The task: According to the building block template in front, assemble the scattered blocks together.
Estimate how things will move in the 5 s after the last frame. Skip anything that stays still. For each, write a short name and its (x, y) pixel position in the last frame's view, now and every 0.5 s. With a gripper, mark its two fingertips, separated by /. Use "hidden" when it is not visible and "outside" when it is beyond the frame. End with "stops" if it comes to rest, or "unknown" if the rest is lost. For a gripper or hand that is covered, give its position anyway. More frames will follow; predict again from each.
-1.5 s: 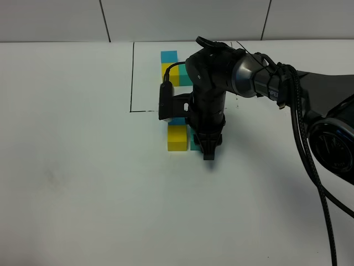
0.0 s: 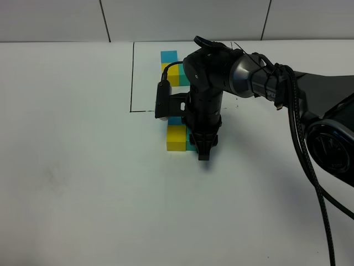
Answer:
black robot gripper: (204, 158)/(202, 136) (207, 156)/(205, 135) (203, 129)/(197, 117) (245, 92)/(239, 78) (318, 87)/(315, 68) outside outside outside outside outside outside

